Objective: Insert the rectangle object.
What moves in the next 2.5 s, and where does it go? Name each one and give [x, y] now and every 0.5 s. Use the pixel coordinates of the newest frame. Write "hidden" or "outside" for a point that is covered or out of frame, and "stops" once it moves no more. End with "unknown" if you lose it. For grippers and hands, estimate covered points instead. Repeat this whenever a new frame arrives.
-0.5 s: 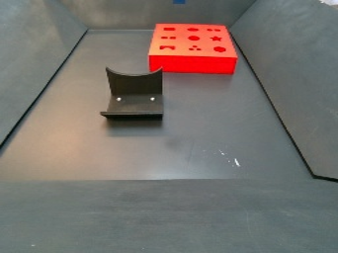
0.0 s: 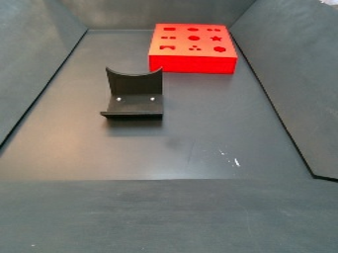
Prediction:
blue rectangular peg: hidden [164, 7] [168, 11] [168, 13] stops

